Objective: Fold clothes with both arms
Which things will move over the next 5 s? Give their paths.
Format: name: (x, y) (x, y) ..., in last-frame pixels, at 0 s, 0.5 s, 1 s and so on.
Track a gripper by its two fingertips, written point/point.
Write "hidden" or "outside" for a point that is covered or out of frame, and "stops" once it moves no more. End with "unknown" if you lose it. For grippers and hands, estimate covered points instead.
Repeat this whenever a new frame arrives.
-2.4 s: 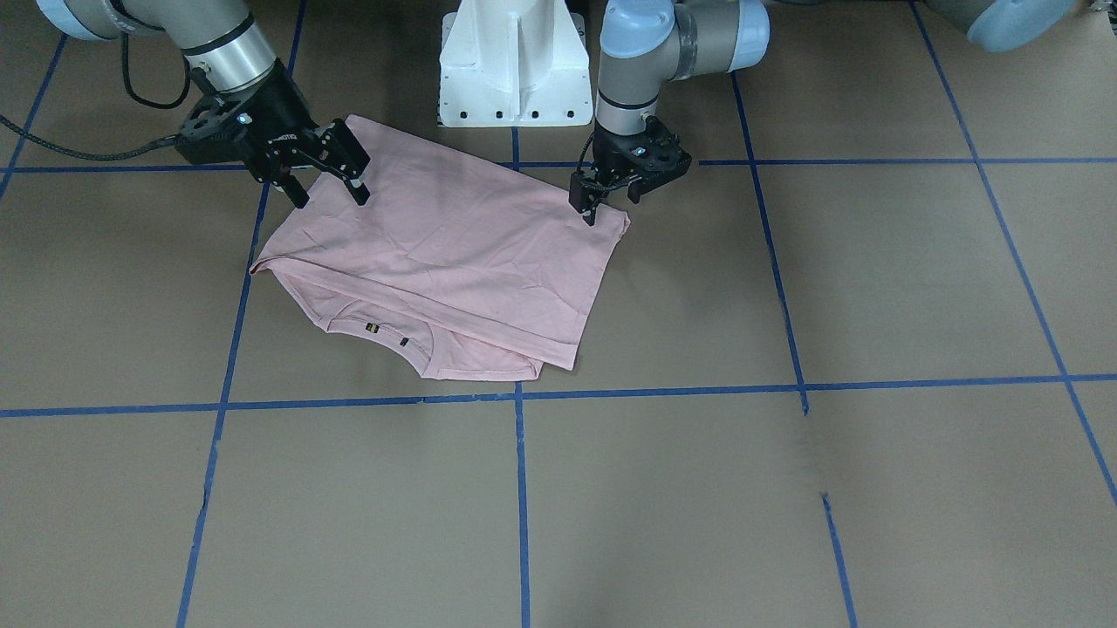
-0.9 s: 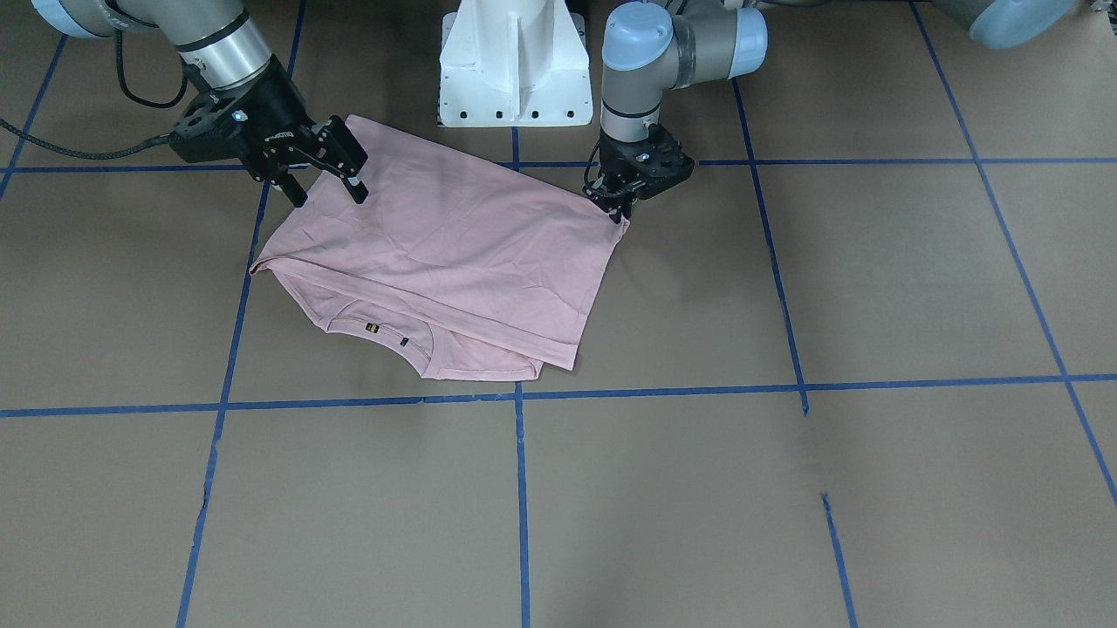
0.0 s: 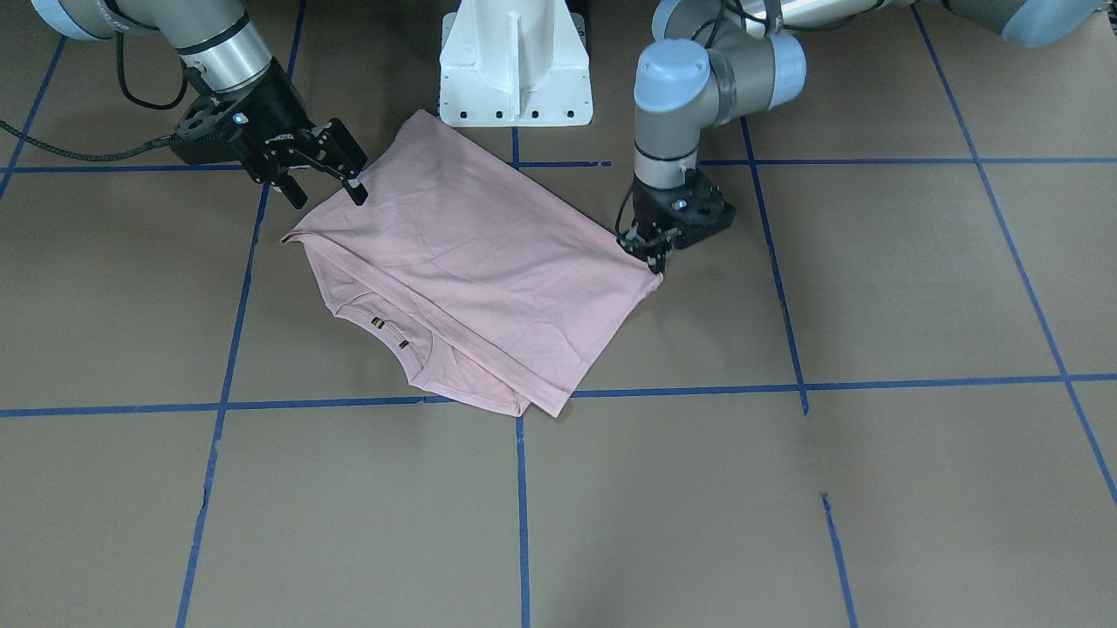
pink T-shirt: (471, 270) (523, 317) (538, 347) (543, 359) stops
robot's left gripper: (660, 284)/(660, 284) (695, 380)/(694, 380) (676, 458)/(675, 458) (676, 496)/(656, 501) (690, 461)/(630, 476) (702, 336)/(649, 354) (655, 220)/(614, 245) (639, 188)/(602, 215) (640, 184)/(604, 212) (648, 186)/(614, 214) (639, 195)/(622, 210)
robot's right gripper: (363, 204)/(307, 208) (363, 204)/(307, 208) (362, 205)/(305, 209) (360, 211)/(303, 213) (355, 225)/(299, 225) stops

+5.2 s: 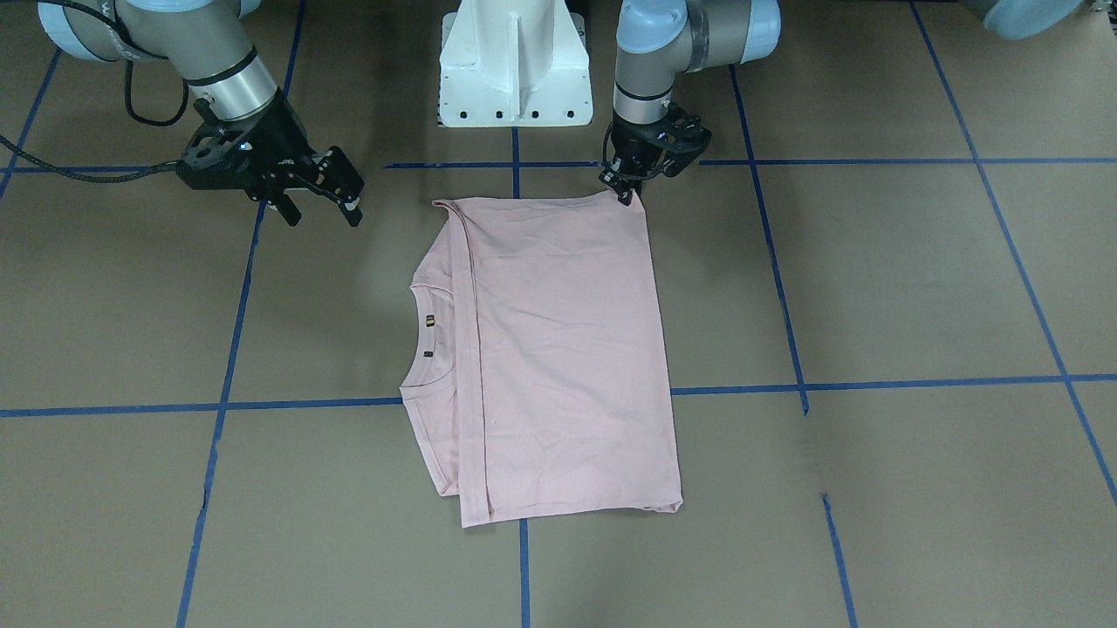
pink T-shirt: (545, 356) (545, 356) (545, 356) (545, 356) (545, 356) (545, 356) (545, 356) (544, 355) (543, 350) (541, 345) (545, 304)
robot's left gripper: (634, 196)/(623, 206) (626, 198)/(626, 198) (624, 196)/(623, 196) (620, 191)/(619, 191) (619, 191)/(618, 191) (618, 190)/(618, 191) (619, 190)/(618, 191) (619, 190)/(618, 191) (618, 190)/(617, 190) (615, 179)/(614, 179) (608, 123)/(607, 124)
robot's right gripper: (357, 225)/(301, 225) (358, 225)/(301, 225) (412, 225)/(353, 216) (460, 227)/(408, 208) (489, 242)/(443, 221) (487, 240)/(440, 217) (485, 238)/(440, 216) (475, 233)/(457, 224) (469, 226)/(468, 225) (457, 211)/(455, 211) (462, 168)/(461, 168)

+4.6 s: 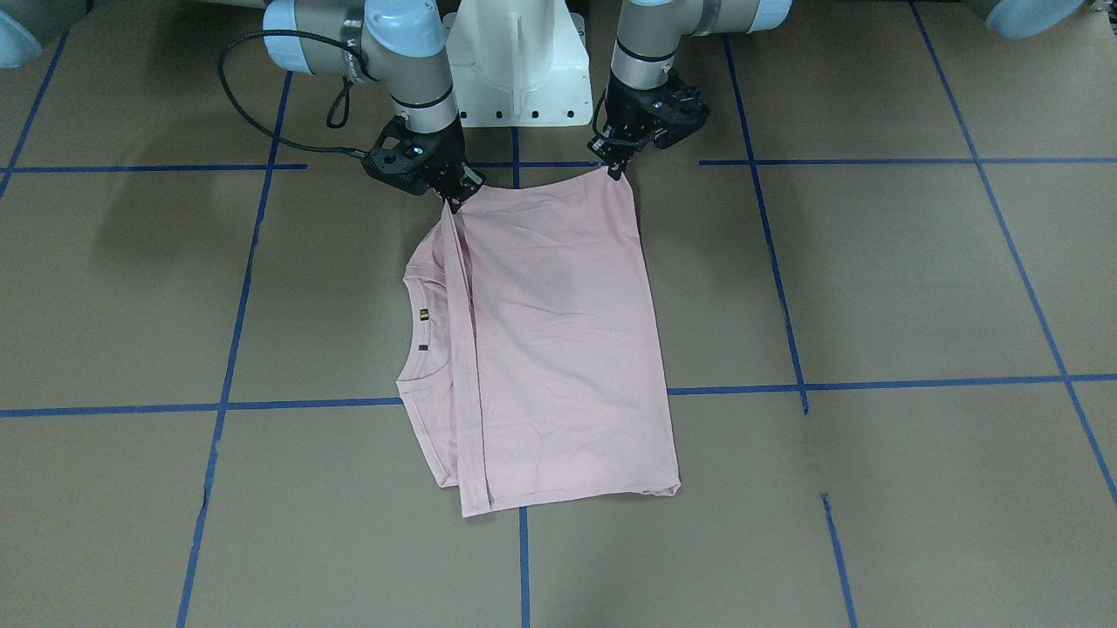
pink T-shirt: (541, 344) (546, 292) (549, 286) (550, 304) (549, 324) (547, 344) (546, 352) stops
robot's left gripper: (614, 172)/(614, 172) (608, 111)/(607, 111) (610, 108)/(609, 108) (622, 151)/(621, 151) (645, 273)/(644, 273) (717, 417)/(691, 432) (736, 419)/(687, 445) (818, 417)/(765, 439) (905, 417)/(850, 435) (917, 415)/(862, 432) (919, 414)/(864, 432)
robot's right gripper: (455, 205)/(454, 204) (463, 160)/(461, 160) (458, 174)/(456, 173) (462, 227)/(460, 226) (482, 320)/(481, 320) (494, 452)/(464, 437) (500, 469)/(437, 444) (486, 417)/(413, 405) (529, 348)/(463, 350) (524, 356)/(462, 364) (461, 432)/(391, 441)

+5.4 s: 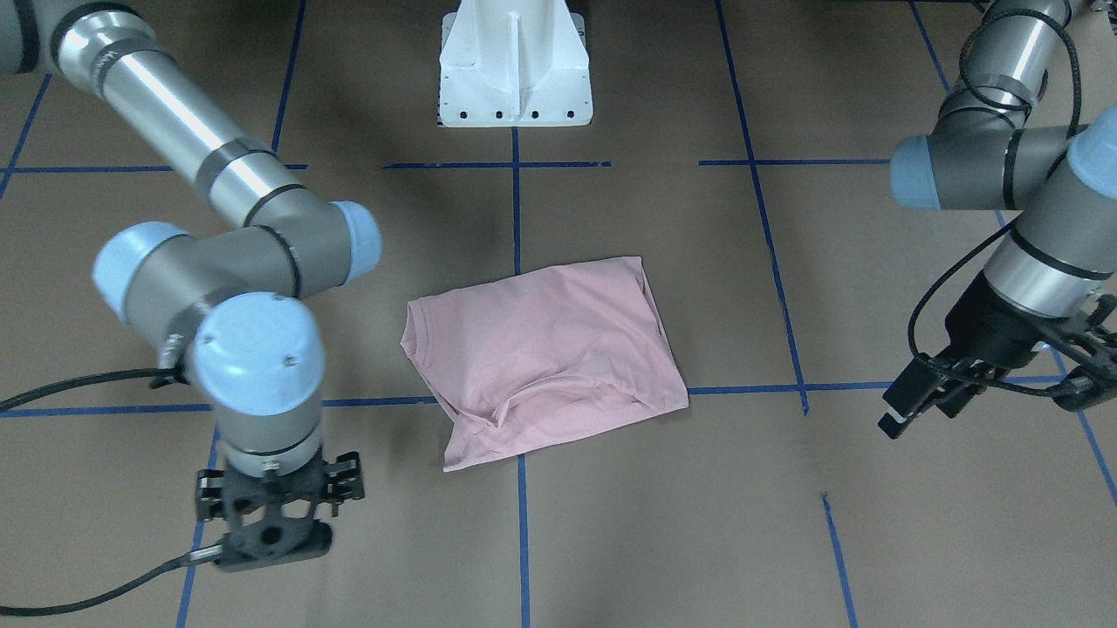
robot's left gripper: (941, 414)/(886, 432) (1034, 370)/(965, 381) outside outside outside outside outside stops
robot's right gripper: (337, 510)/(250, 524) (80, 475)/outside outside outside outside outside outside outside outside stops

